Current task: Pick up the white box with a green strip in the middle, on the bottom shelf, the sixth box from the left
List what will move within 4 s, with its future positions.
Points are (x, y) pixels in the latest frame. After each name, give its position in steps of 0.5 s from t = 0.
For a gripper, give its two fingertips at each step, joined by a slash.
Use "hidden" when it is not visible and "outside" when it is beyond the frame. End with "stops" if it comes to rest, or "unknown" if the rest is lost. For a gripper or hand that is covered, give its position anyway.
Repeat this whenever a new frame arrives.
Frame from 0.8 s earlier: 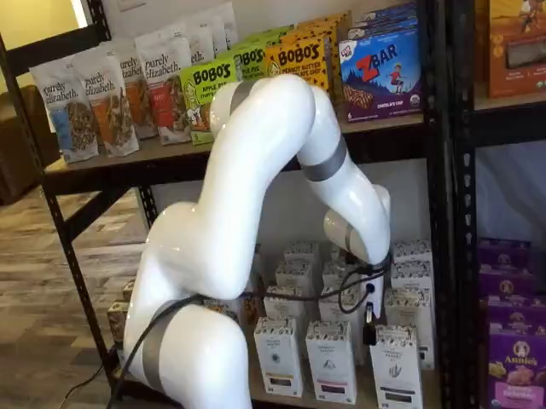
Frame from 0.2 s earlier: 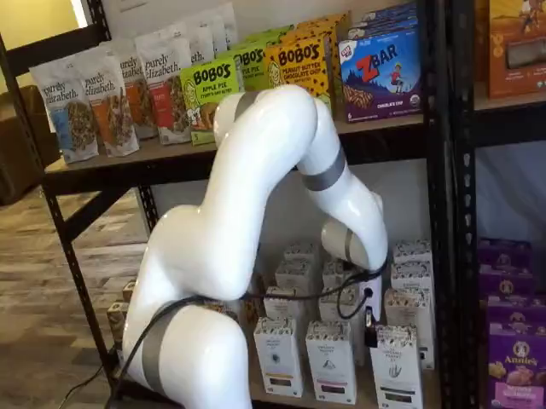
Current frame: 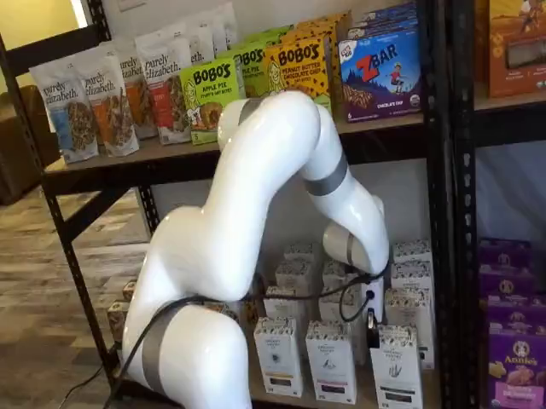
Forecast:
white box with green strip: (397, 368) (397, 368) (397, 368) (397, 368) (396, 368) (396, 368) (390, 369) (371, 369) (355, 368)
gripper: (373, 343)/(375, 314) (382, 344)/(383, 316) (383, 353)/(384, 326) (384, 357)/(385, 332) (384, 356)/(385, 335) (383, 354)/(384, 339) (379, 355)/(380, 340) (358, 356)/(360, 341) (332, 347)/(335, 331)

